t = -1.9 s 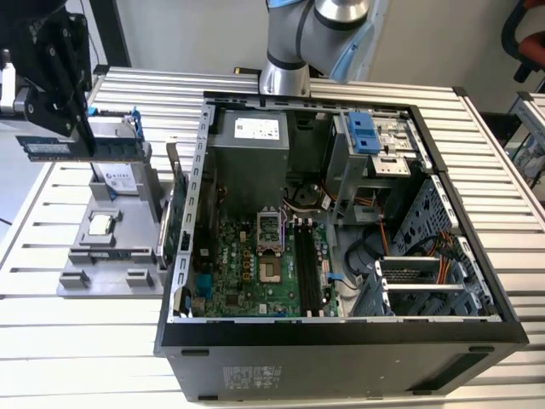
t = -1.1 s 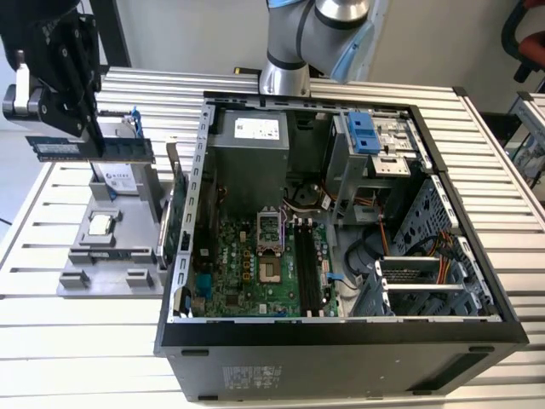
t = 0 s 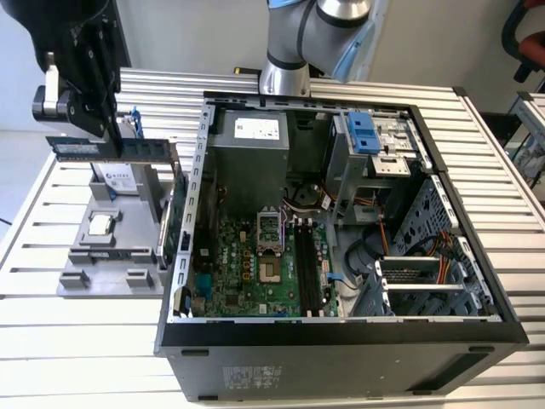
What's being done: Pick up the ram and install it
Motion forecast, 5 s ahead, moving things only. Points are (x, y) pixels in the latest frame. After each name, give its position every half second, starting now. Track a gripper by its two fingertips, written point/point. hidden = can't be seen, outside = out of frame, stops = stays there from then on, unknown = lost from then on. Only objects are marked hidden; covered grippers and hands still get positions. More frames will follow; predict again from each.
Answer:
RAM stick: (111, 150) (123, 151) (135, 151) (144, 151) (156, 151) (168, 152) (180, 152) (190, 152) (194, 152) (199, 152) (204, 152)
gripper: (62, 205)/(62, 205) (78, 200)/(78, 200) (93, 195)/(93, 195) (106, 192)/(106, 192) (120, 187)/(120, 187) (134, 183)/(134, 183) (148, 179)/(148, 179) (160, 175)/(160, 175) (168, 173)/(168, 173) (174, 171)/(174, 171) (175, 171)/(175, 171)

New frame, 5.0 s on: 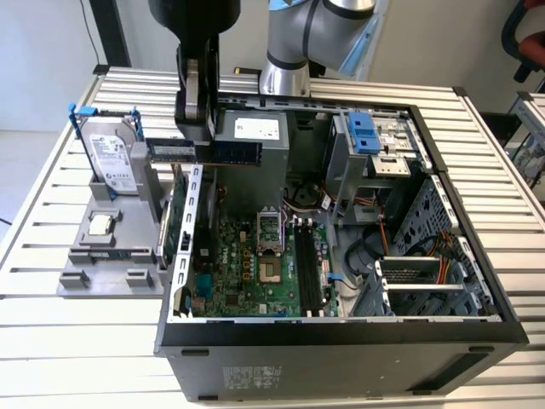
RAM stick: (204, 152) (211, 152) (219, 152) (226, 152) (235, 153) (245, 153) (257, 153) (270, 153) (279, 153) (290, 154) (301, 154)
gripper: (175, 171)/(175, 171) (177, 170)/(177, 170) (184, 168)/(184, 168) (193, 165)/(193, 165) (204, 162)/(204, 162) (214, 159)/(214, 159) (225, 156)/(225, 156) (235, 153)/(235, 153) (245, 150)/(245, 150) (256, 146)/(256, 146) (265, 144)/(265, 144)

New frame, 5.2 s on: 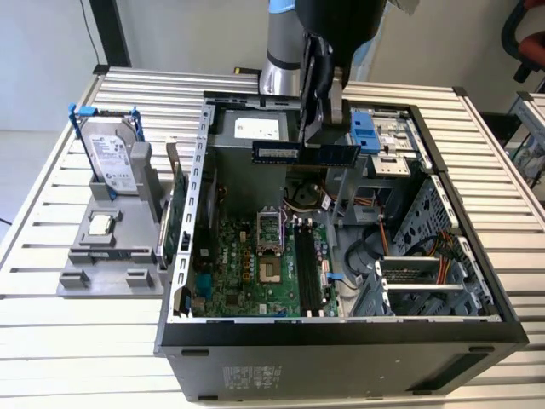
RAM stick: (305, 154) (316, 155) (326, 155) (335, 155) (337, 155) (339, 153) (338, 148) (337, 142) (335, 137) stops
gripper: (269, 143)/(269, 143) (277, 140)/(277, 140) (284, 138)/(284, 138) (292, 136)/(292, 136) (297, 134)/(297, 134) (297, 134)/(297, 134) (295, 132)/(295, 132) (291, 127)/(291, 127) (286, 122)/(286, 122) stops

